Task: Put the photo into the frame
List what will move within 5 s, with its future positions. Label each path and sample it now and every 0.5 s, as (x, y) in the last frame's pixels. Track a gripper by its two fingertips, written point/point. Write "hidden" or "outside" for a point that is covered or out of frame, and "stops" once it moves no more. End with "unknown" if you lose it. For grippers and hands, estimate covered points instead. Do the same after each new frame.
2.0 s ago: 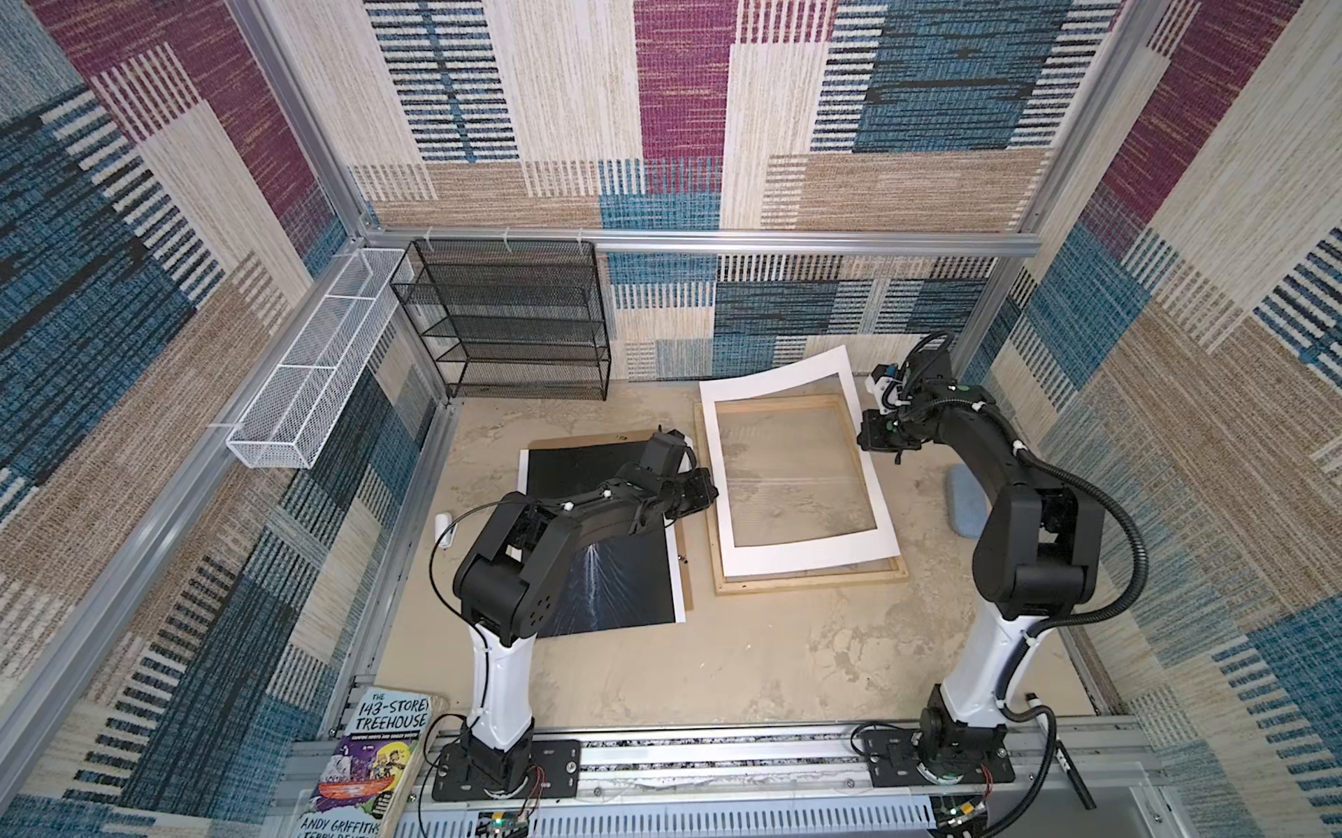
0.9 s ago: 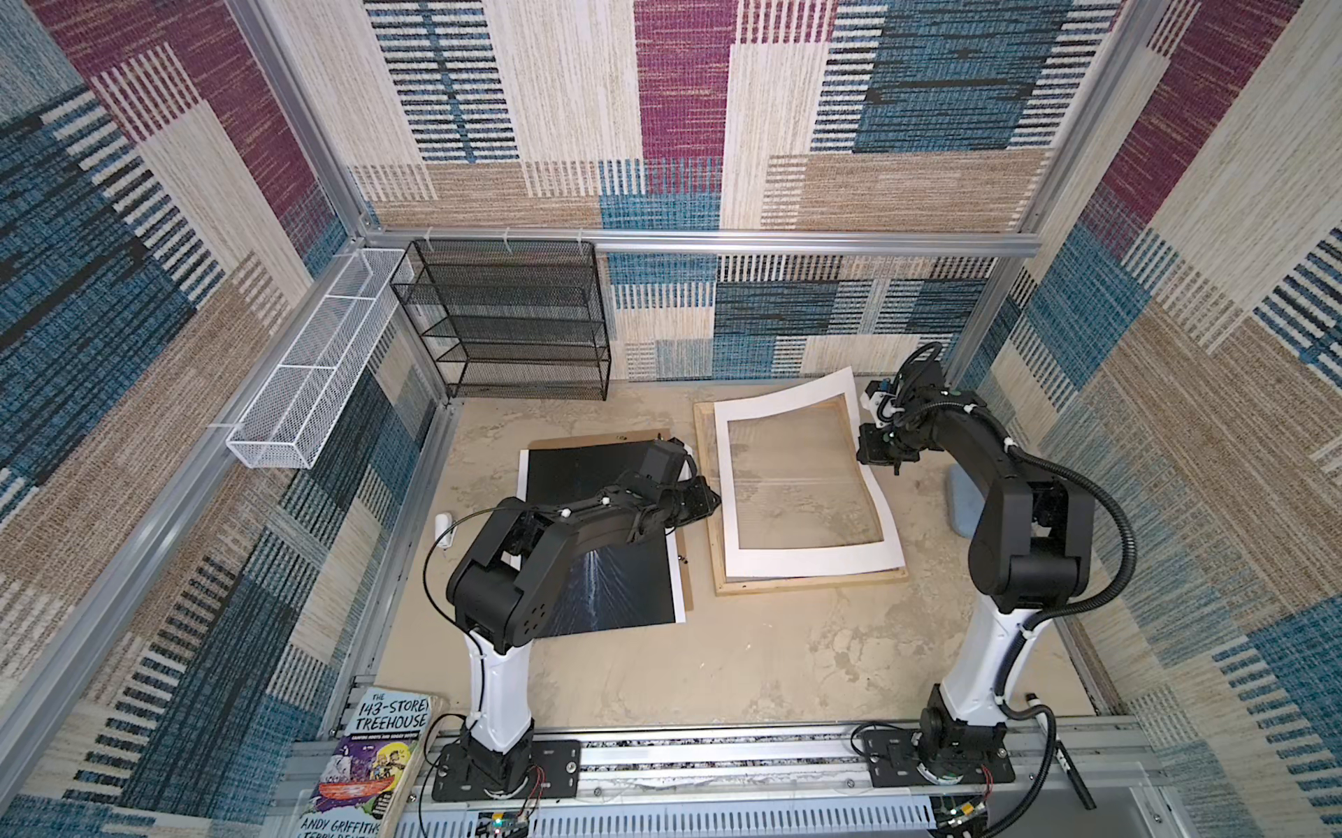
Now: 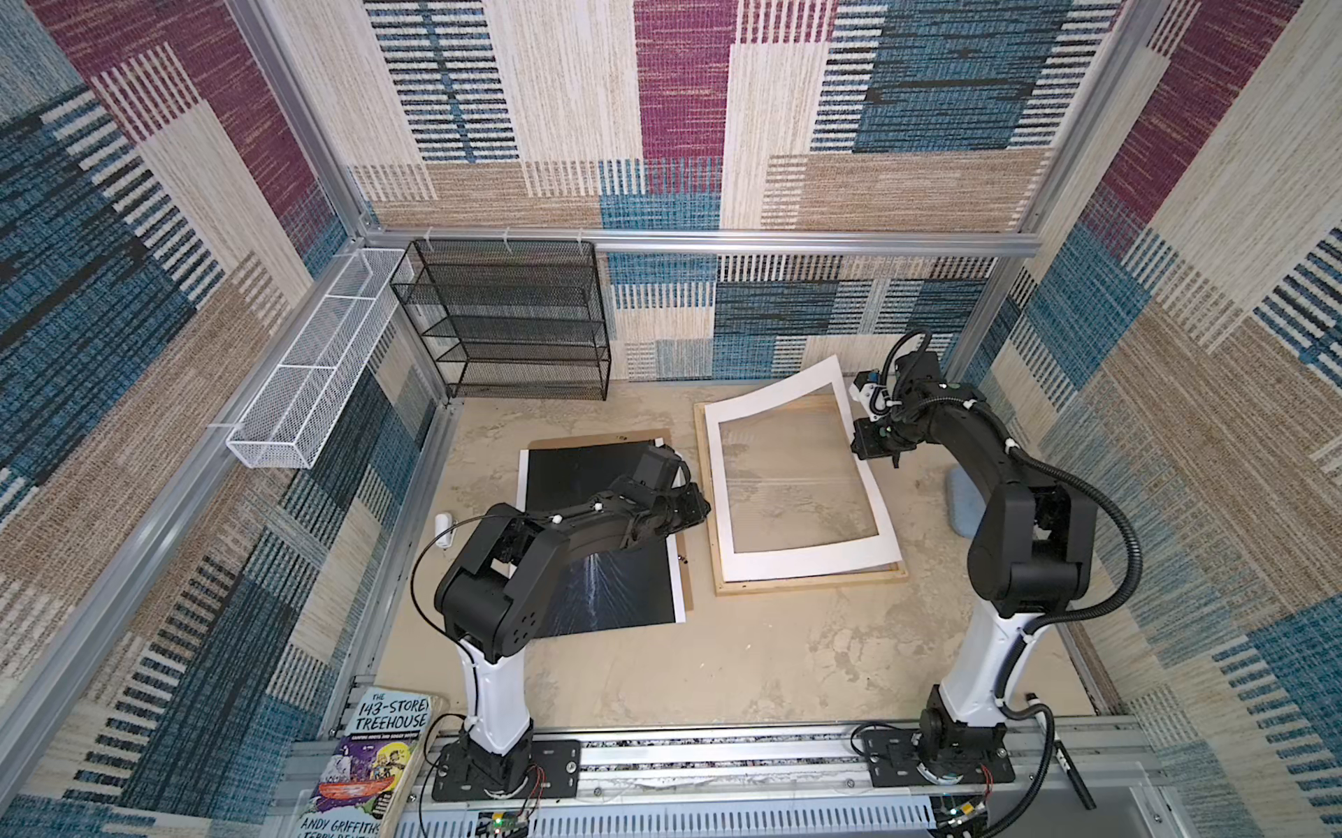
robot's left gripper: (704, 510)/(710, 507) (701, 509)/(708, 506) (700, 510)/(706, 507) (701, 509)/(707, 506) (701, 508)/(707, 505) (699, 511)/(706, 508) (698, 513)/(706, 510) (693, 514)/(705, 510) (635, 517)/(656, 513) (546, 557)/(574, 546) (556, 571)/(579, 560)
robot's right gripper: (854, 448)/(854, 448) (855, 457)/(856, 457) (854, 450)/(855, 449) (855, 450)/(855, 450) (845, 453)/(846, 453) (844, 457)/(857, 453) (855, 463)/(875, 457) (862, 448)/(891, 441) (822, 445)/(851, 442) (687, 489)/(709, 485) (670, 519)/(693, 514)

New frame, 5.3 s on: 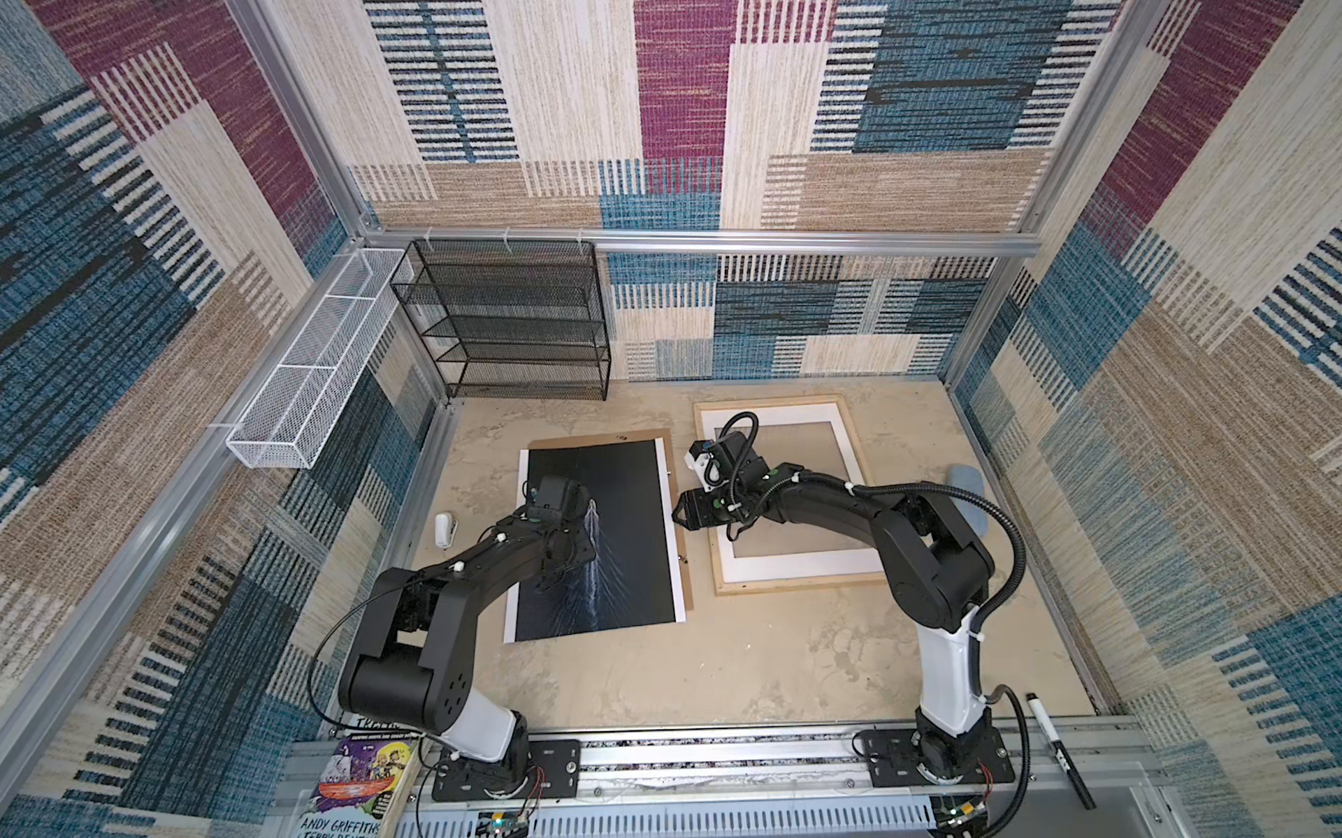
robot's left gripper: (563, 564)/(586, 553) (594, 549)/(615, 539) (530, 550)/(561, 533) (495, 553)/(525, 533) (509, 551)/(534, 531) (516, 541)/(538, 524) (521, 531)/(540, 516) (524, 524)/(540, 511) (532, 513)/(547, 502) (545, 503)/(560, 493) (541, 514)/(555, 505)

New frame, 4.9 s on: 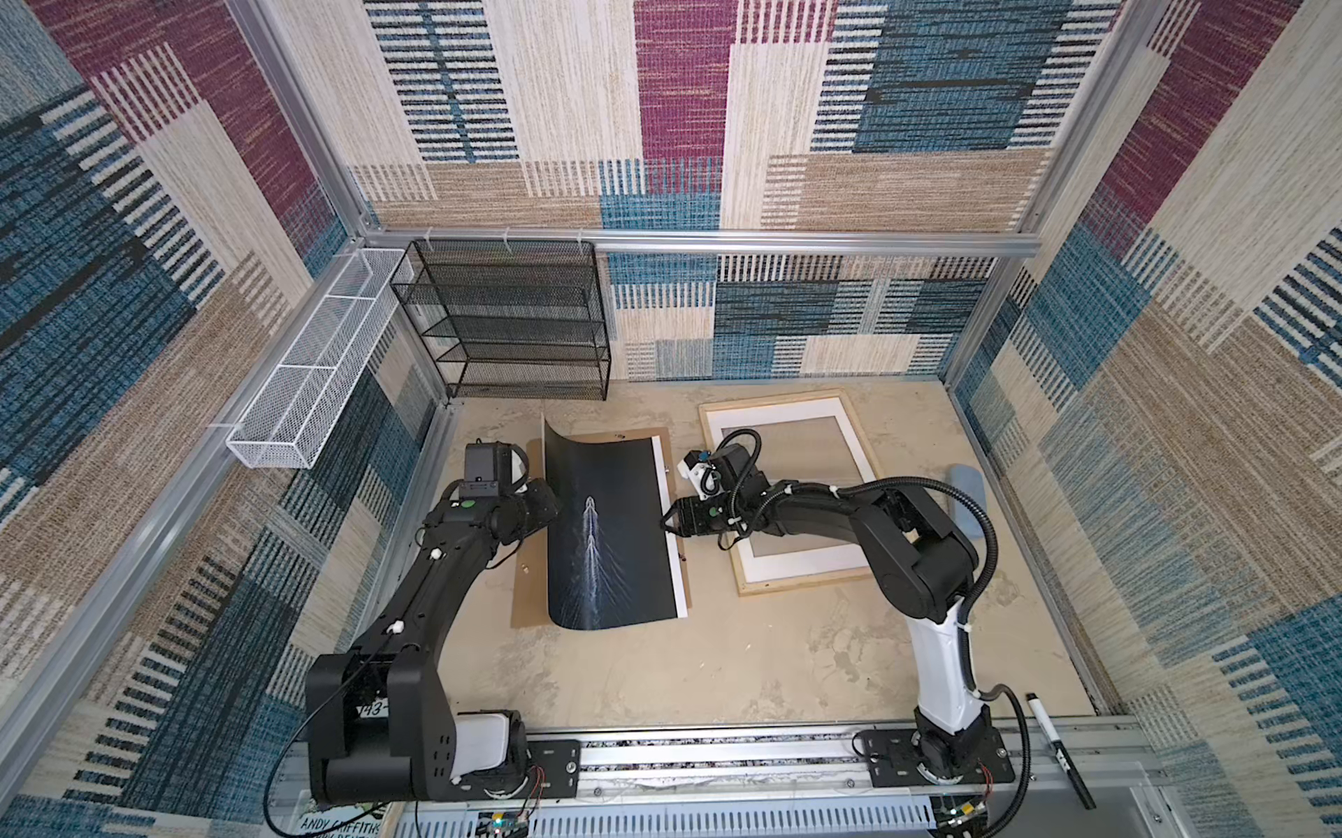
dark photo print with white back: (602, 528) (600, 530) (599, 530) (598, 530) (599, 530) (602, 530) (600, 528) (600, 522) (596, 517) (591, 510) (587, 501)
robot's left gripper: (544, 511)/(559, 502) (534, 517)/(553, 506) (535, 520)/(554, 510) (531, 522)/(554, 513) (535, 524)/(555, 516) (543, 519)/(546, 518) (540, 513)/(541, 512) (536, 504)/(537, 504) (534, 500)/(534, 500) (537, 491)/(537, 491) (535, 481)/(535, 481)

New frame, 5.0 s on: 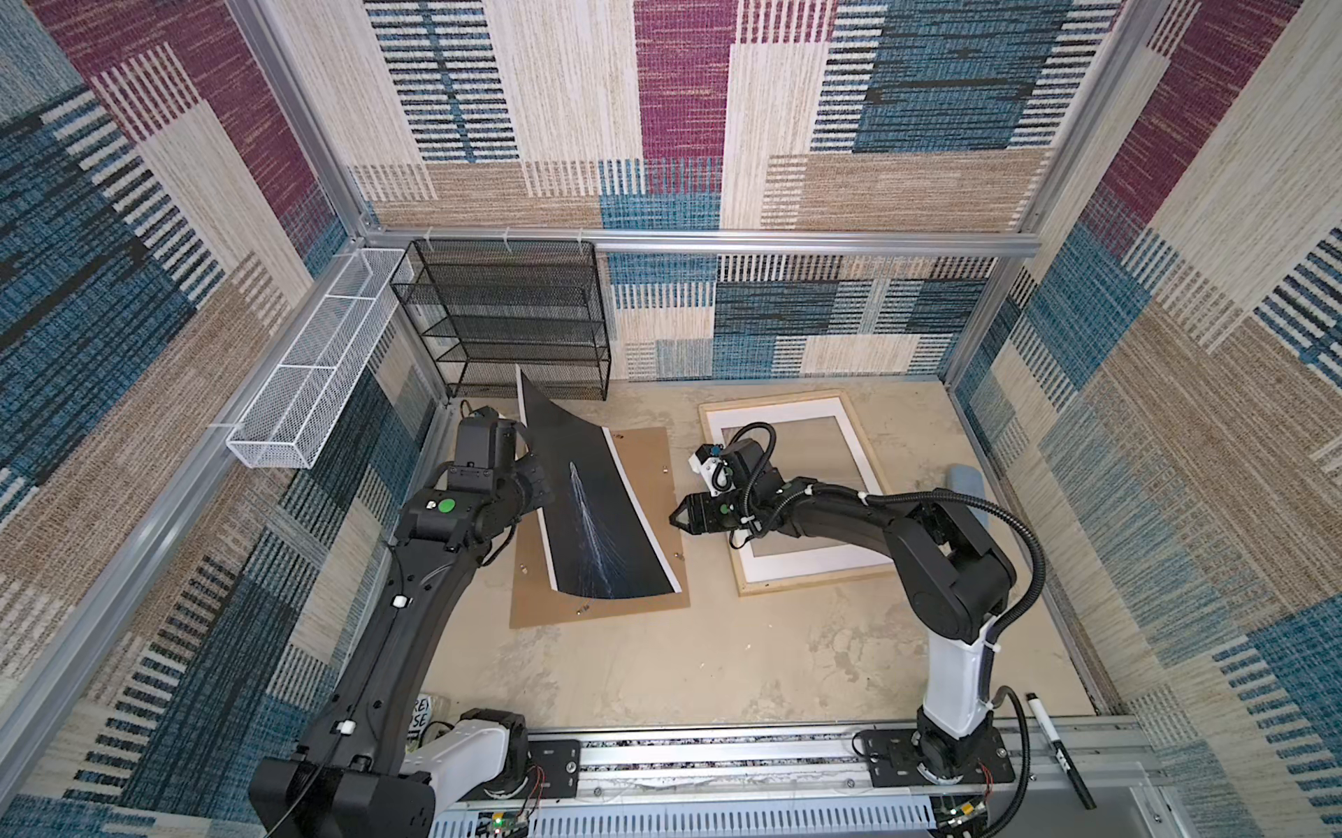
dark photo print with white back: (587, 501) (567, 488) (548, 483) (549, 496) (562, 499) (600, 507) (619, 515) (637, 524) (651, 525) stops
robot's left gripper: (534, 480)/(534, 480) (530, 459)/(530, 459) (517, 445)/(517, 445) (543, 456)/(543, 456) (587, 456)/(588, 456) (623, 448)/(623, 448) (662, 460)/(663, 460) (693, 483)/(693, 483) (712, 487)/(712, 487) stops
robot's right gripper: (671, 520)/(693, 518) (669, 514)/(691, 512) (678, 510)/(700, 508) (685, 507)/(707, 506) (695, 505)/(717, 504) (706, 503)/(728, 503) (719, 506)/(742, 509) (713, 456)/(740, 463) (700, 451)/(728, 458) (695, 461)/(724, 467) (698, 466)/(720, 470)

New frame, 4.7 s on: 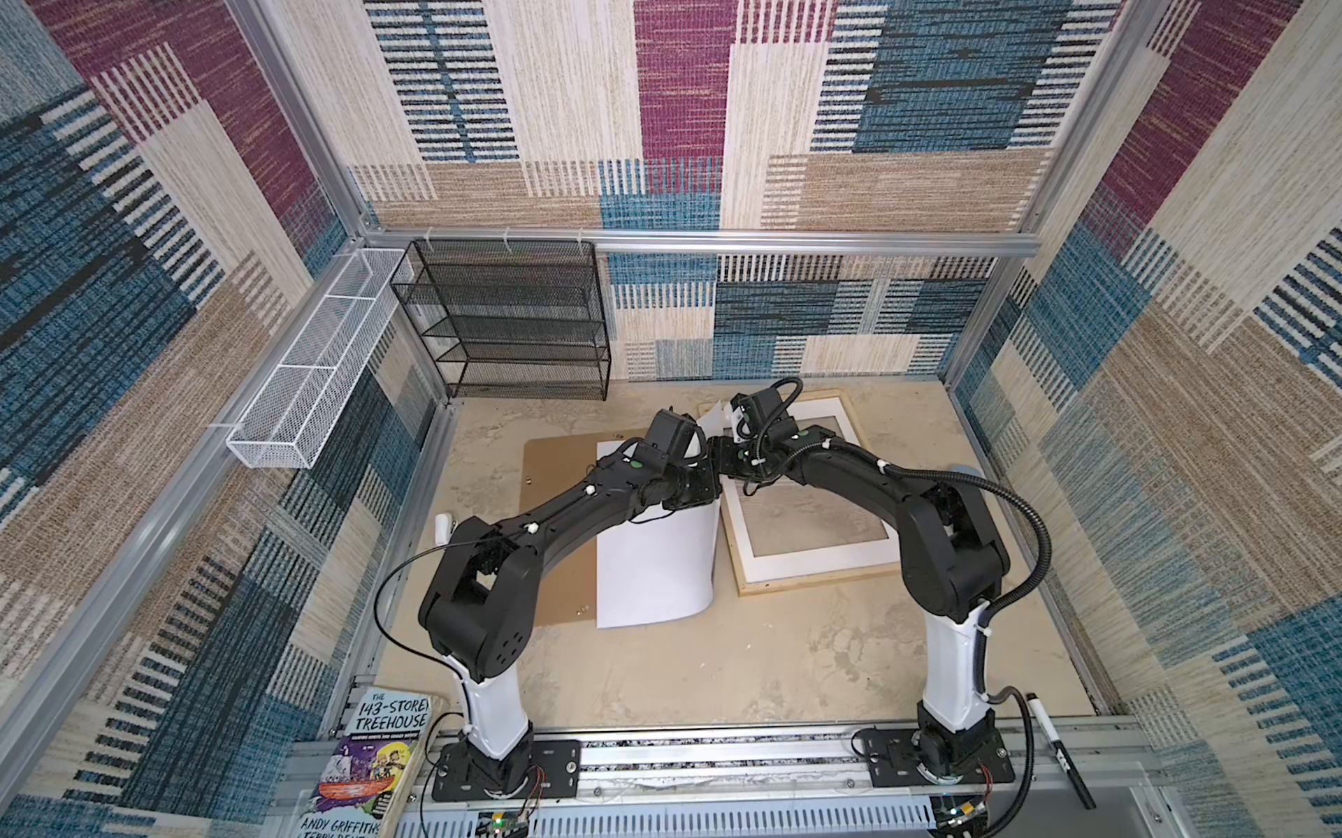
dark photo print with white back: (661, 526) (657, 526) (658, 525) (661, 524) (664, 522) (684, 521) (712, 519) (740, 517) (741, 518) (746, 516) (758, 506)
robot's left gripper: (721, 488)/(721, 488) (720, 489)/(721, 489) (720, 489)/(723, 488) (721, 490)/(726, 489) (710, 487)/(716, 486) (678, 496)/(696, 492) (659, 511)/(682, 506) (646, 528)/(670, 523) (651, 525)/(675, 521) (666, 522)/(687, 519) (672, 515)/(693, 511)
robot's right gripper: (697, 462)/(725, 467) (701, 466)/(716, 469) (703, 466)/(716, 468) (707, 466)/(713, 467) (712, 470)/(713, 470) (743, 462)/(744, 462) (777, 473)/(778, 473) (798, 481)/(799, 481) (799, 486)/(800, 485) (801, 484)/(802, 484) (812, 455)/(813, 455)

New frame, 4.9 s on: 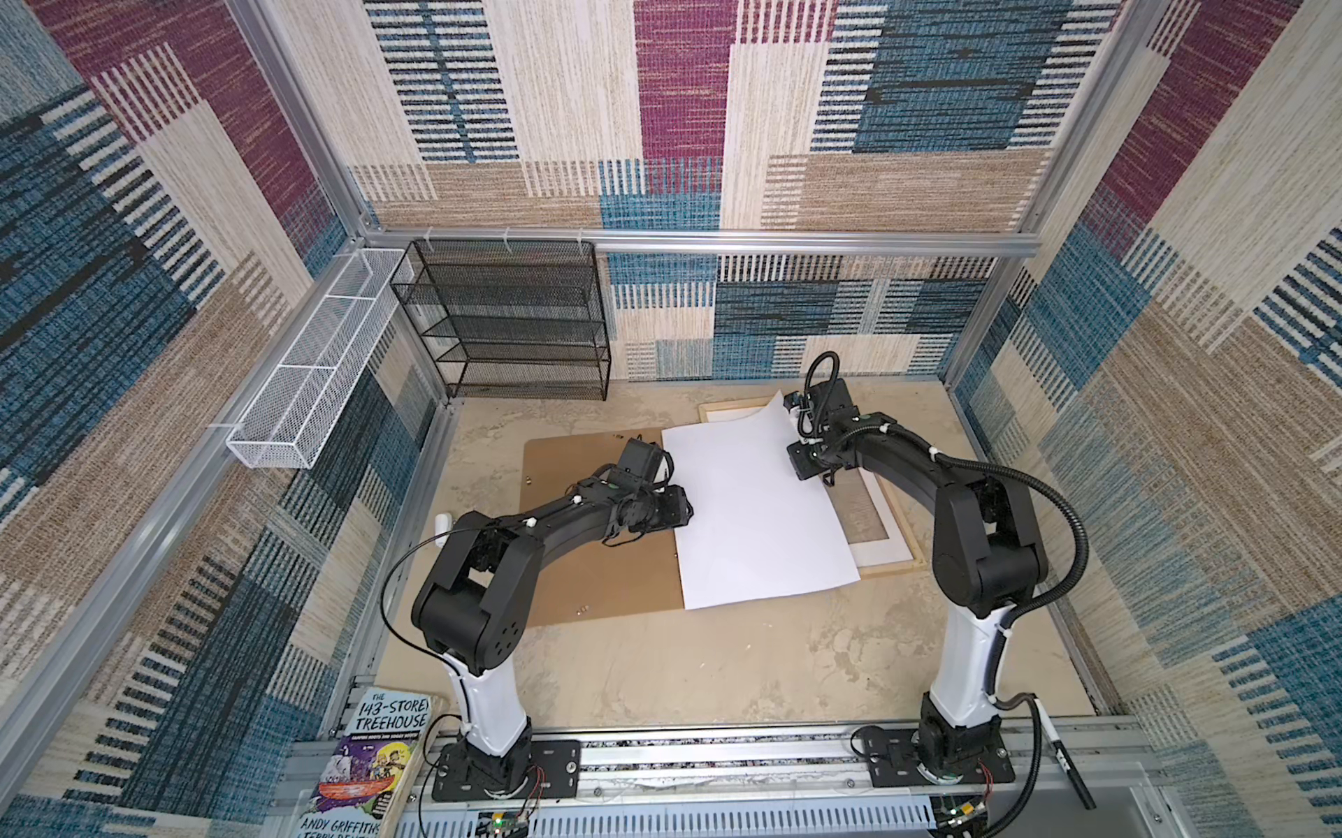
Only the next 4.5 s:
dark photo print with white back: (755, 507) (765, 504) (770, 503) (773, 502) (781, 491) (789, 474) (797, 457) (801, 464) (805, 472) (805, 478)
robot's left gripper: (672, 516)/(693, 512) (674, 522)/(695, 518) (688, 523)/(706, 518) (701, 519)/(707, 517) (713, 513)/(713, 513) (733, 492)/(733, 492) (740, 481)/(740, 481) (742, 483)/(742, 483) (743, 497)/(744, 497) (740, 502)/(740, 502)
robot's right gripper: (804, 459)/(805, 458) (821, 456)/(821, 456) (822, 463)/(823, 463) (821, 462)/(822, 461) (818, 456)/(819, 456) (832, 426)/(832, 426) (843, 408)/(844, 408) (852, 420)/(853, 420) stops

